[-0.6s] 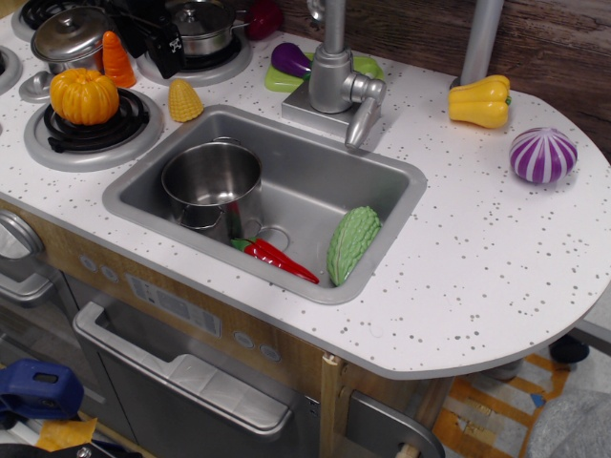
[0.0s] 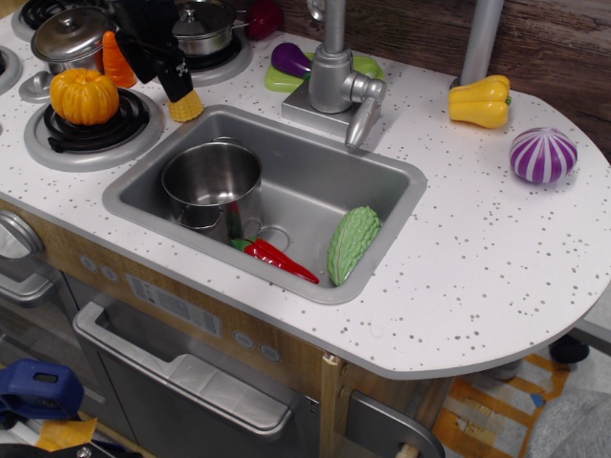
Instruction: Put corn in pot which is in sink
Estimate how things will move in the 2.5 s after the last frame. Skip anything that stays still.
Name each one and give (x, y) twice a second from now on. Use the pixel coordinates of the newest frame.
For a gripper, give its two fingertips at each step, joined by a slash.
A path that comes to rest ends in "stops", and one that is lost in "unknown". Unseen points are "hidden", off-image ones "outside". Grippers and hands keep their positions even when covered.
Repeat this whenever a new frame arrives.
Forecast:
yellow toy corn: (184, 101) (184, 101) (183, 100) (179, 102) (187, 100) (200, 117)
black robot gripper: (146, 80)/(178, 99) (161, 90)/(191, 107) (167, 94)/(195, 110) (163, 98)/(191, 111) (169, 99)/(202, 110) (180, 116)/(217, 127)

